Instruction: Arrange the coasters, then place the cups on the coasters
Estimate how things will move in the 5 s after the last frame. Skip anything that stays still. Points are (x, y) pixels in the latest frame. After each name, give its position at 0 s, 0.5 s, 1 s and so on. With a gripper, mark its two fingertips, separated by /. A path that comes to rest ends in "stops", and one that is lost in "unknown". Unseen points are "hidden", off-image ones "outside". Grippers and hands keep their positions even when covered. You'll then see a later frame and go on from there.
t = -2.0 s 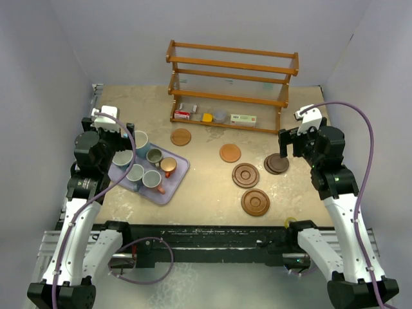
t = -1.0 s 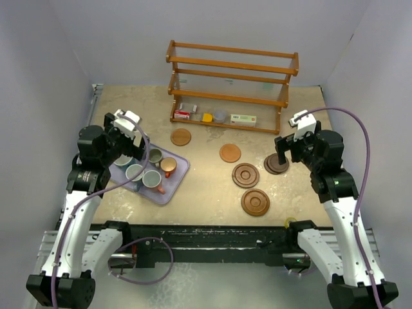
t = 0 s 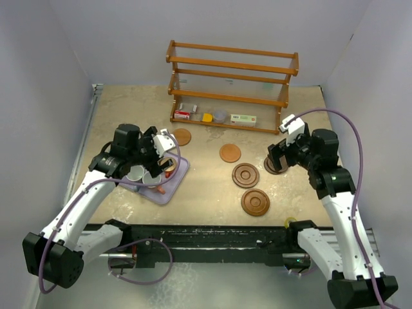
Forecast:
dark wooden coaster: (278, 163) (278, 163) (278, 163) (278, 163) (278, 163) (274, 162) (265, 160) (259, 158) (258, 158) (257, 158) (247, 154)
robot's right gripper: (269, 154)/(290, 139) (270, 163)/(289, 148) (274, 161)/(292, 150) (271, 164)/(287, 154) (271, 168)/(287, 157) (269, 166)/(282, 155) (257, 159)/(267, 147) (251, 157)/(262, 145) (260, 166)/(270, 153) (259, 167)/(268, 154) (249, 163)/(256, 149)

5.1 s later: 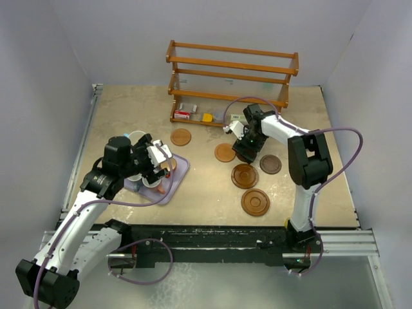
large ringed brown coaster: (245, 176) (245, 176) (245, 176) (242, 176) (232, 176) (228, 176) stops
large ringed brown coaster: (256, 202) (256, 202) (256, 202) (256, 202) (256, 202) (256, 202) (256, 202) (256, 202) (256, 202) (250, 203) (235, 206)
robot's right gripper: (249, 163)/(256, 149) (265, 163)/(276, 150) (259, 179)/(266, 163) (256, 182)/(260, 166) (243, 185)/(244, 170) (241, 186)/(243, 170) (255, 200)/(258, 183) (255, 198)/(257, 182) (250, 199)/(251, 187) (247, 203)/(245, 191) (228, 204)/(226, 194)

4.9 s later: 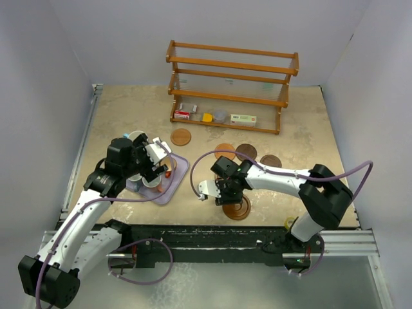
light wooden coaster: (181, 137) (181, 137) (181, 137) (181, 137) (181, 137) (181, 137) (181, 137) (181, 137) (181, 137) (191, 142) (197, 145)
robot's left gripper: (148, 146)/(162, 166) (148, 146)/(162, 166) (148, 146)/(161, 166) (144, 141)/(159, 161) (143, 139)/(158, 159) (152, 133)/(166, 153) (163, 120)/(178, 135) (168, 128)/(181, 136) (172, 133)/(180, 137) (183, 138)/(189, 141) (196, 136)/(201, 139)
robot's right gripper: (231, 204)/(229, 194) (224, 206)/(222, 195) (224, 190)/(223, 176) (238, 171)/(246, 156) (250, 163)/(265, 147) (254, 161)/(271, 144) (257, 158)/(275, 142) (258, 160)/(275, 144) (258, 161)/(275, 144) (260, 161)/(277, 145) (261, 165)/(277, 148)

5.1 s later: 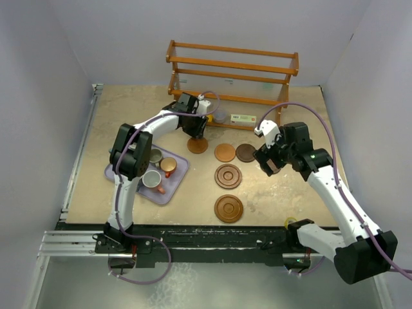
light wooden coaster: (198, 145) (200, 145) (200, 145) (200, 145) (200, 145) (200, 145) (201, 145) (207, 149) (216, 152) (226, 154) (229, 154)
orange wooden coaster: (225, 153) (225, 153) (225, 153) (225, 153) (225, 153) (225, 153) (225, 153) (227, 154) (236, 156) (245, 162) (248, 163)
dark wooden coaster: (246, 153) (246, 153) (246, 153) (246, 153) (246, 153) (246, 153) (246, 153) (248, 152) (255, 150) (258, 148) (258, 148)
robot's left gripper: (198, 136)/(203, 139) (194, 137)/(204, 144) (186, 134)/(195, 147) (187, 138)/(196, 151) (190, 139)/(198, 151) (188, 142)/(196, 155) (191, 140)/(197, 153) (199, 145)/(201, 158) (206, 148)/(209, 161) (218, 151)/(220, 163) (221, 151)/(223, 162)
robot's right gripper: (261, 165)/(278, 148) (261, 169)/(276, 153) (249, 163)/(262, 148) (241, 160)/(253, 145) (241, 162)/(252, 147) (242, 161)/(253, 148) (245, 163)/(255, 151) (251, 162)/(262, 151) (258, 159)/(271, 149) (266, 159)/(280, 150) (266, 160)/(280, 151)

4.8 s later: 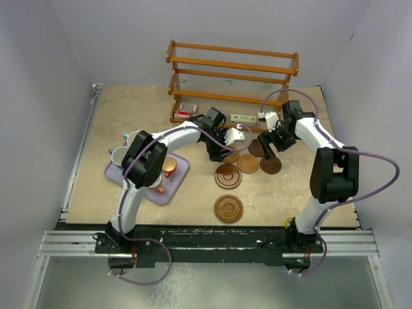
orange wooden coaster: (248, 163) (249, 164) (249, 164) (249, 164) (249, 164) (249, 165) (251, 173) (253, 178) stops
robot's left gripper: (220, 151)/(222, 162) (220, 150)/(223, 164) (199, 134)/(204, 150) (183, 133)/(190, 150) (181, 131)/(189, 149) (181, 132)/(188, 149) (178, 130)/(186, 147) (176, 129)/(184, 147) stops
robot's right gripper: (266, 159)/(279, 150) (266, 159)/(279, 150) (253, 151)/(265, 141) (244, 153)/(253, 143) (241, 159)/(247, 148) (241, 163)/(246, 153) (245, 170)/(247, 160) (252, 178)/(254, 168) (258, 156)/(267, 144) (255, 150)/(268, 138) (253, 151)/(265, 141)

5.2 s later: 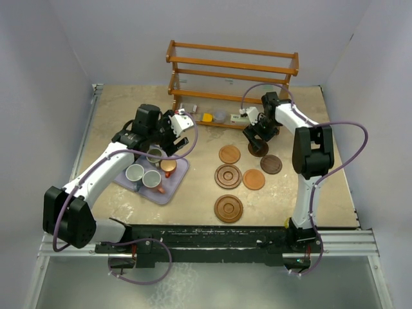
dark wooden coaster: (258, 148) (253, 151) (251, 152) stops
robot's right gripper: (254, 152)/(265, 142) (253, 159)/(262, 148) (257, 165)/(267, 152) (258, 188)/(265, 170) (256, 188)/(262, 170) (254, 184)/(260, 167) (252, 160)/(261, 145) (240, 148)/(252, 138) (238, 148)/(250, 140) (238, 151)/(250, 144) (242, 147)/(255, 139)

